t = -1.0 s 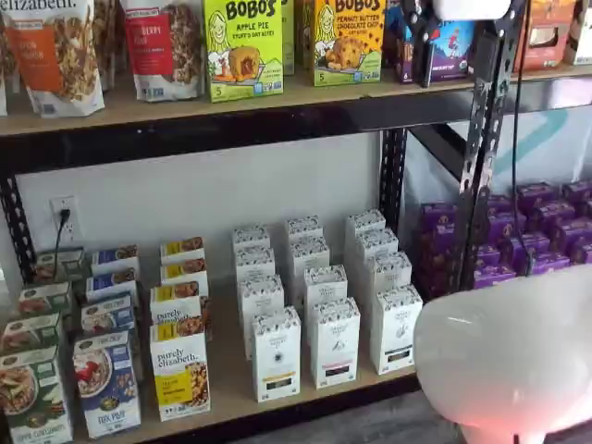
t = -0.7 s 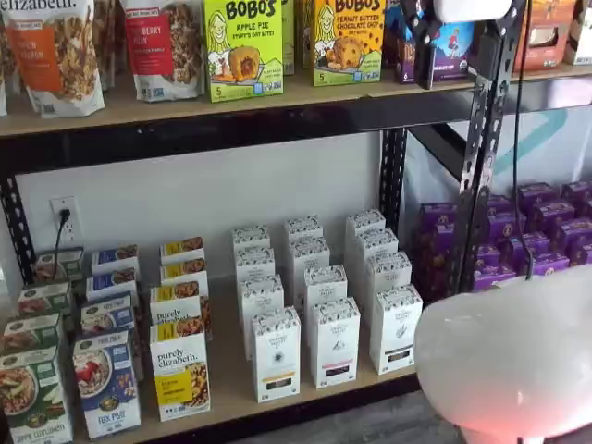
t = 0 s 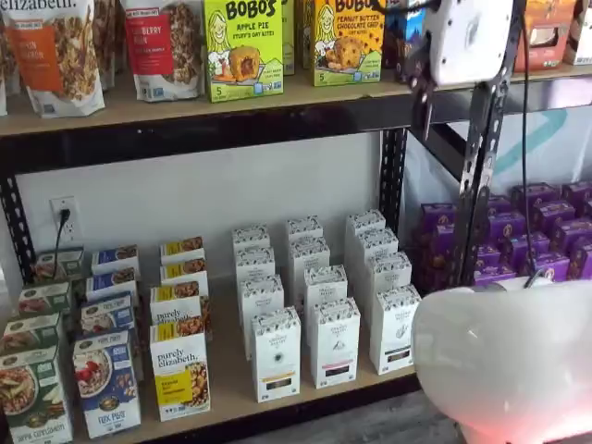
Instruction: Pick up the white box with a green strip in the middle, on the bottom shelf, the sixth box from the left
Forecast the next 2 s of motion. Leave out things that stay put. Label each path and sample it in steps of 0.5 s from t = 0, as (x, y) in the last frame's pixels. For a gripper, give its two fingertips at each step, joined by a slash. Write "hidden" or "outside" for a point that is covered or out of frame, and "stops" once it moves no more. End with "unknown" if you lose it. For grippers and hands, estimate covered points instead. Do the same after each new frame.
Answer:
robot gripper: (425, 140)/(484, 133) (401, 219)/(459, 214) (398, 277)/(442, 270) (396, 303)/(427, 296) (390, 318)/(415, 310)

